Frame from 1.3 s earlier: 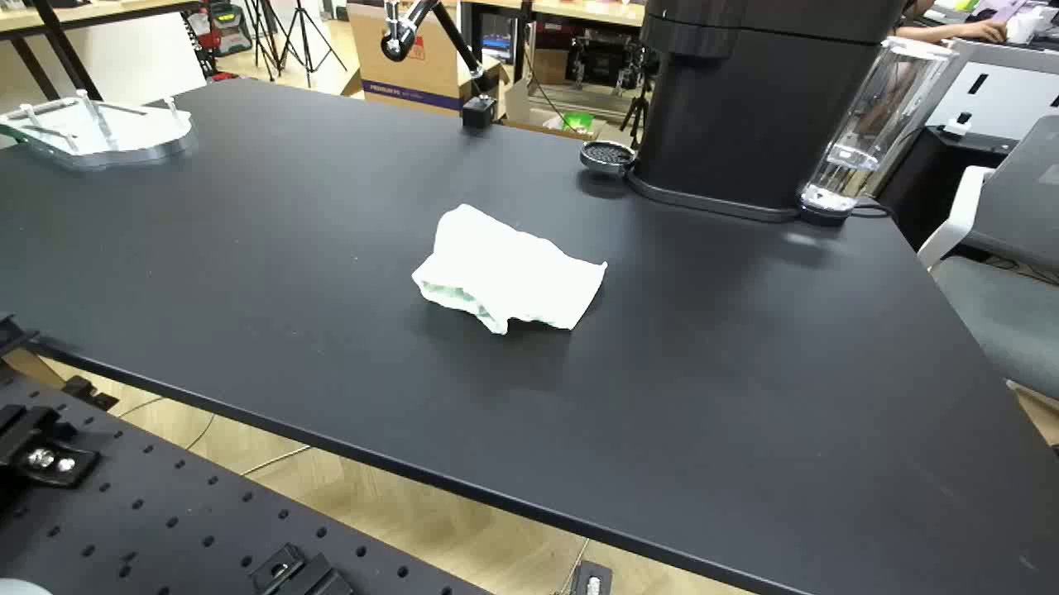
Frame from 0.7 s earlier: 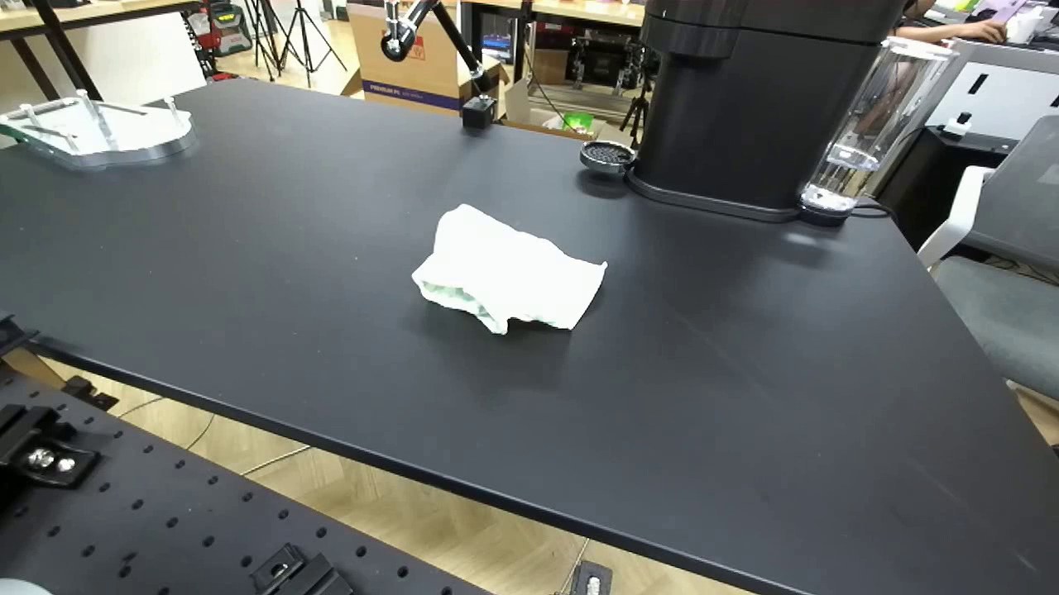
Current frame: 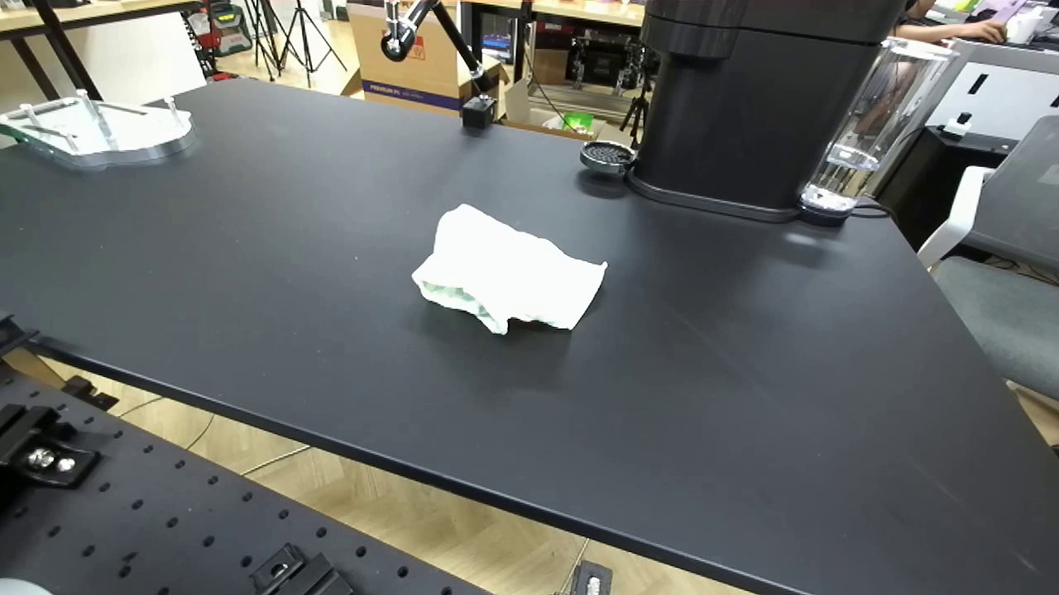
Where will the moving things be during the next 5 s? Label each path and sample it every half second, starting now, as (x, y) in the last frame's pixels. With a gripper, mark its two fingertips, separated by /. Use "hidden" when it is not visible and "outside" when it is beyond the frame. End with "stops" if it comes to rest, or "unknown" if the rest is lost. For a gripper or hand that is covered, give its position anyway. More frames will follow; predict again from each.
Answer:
white cloth with green leaf print: (505, 273) (505, 273) (505, 273) (505, 273) (505, 273) (505, 273) (505, 274) (505, 275) (506, 276) (511, 270) (493, 214)
gripper: outside outside outside outside/(386, 8) (496, 127)/(402, 126) (541, 235)/(448, 228) (538, 277)/(450, 269) (518, 267)/(465, 265) (487, 264)/(480, 264) (504, 223)/(503, 223) (492, 102)/(491, 102)

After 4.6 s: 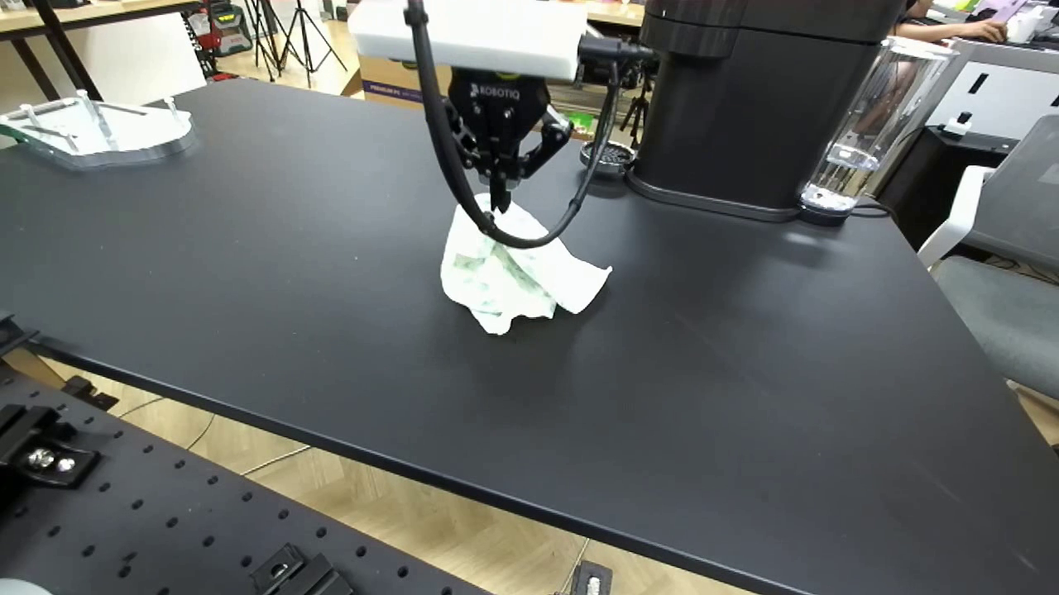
white cloth with green leaf print: (513, 268) (489, 197) (480, 74) (452, 9) (421, 4) (409, 7) (400, 11) (392, 19) (400, 25) (406, 34) (401, 57)
gripper: (504, 208)/(503, 208) (489, 64)/(489, 64) outside outside outside outside outside outside outside outside outside

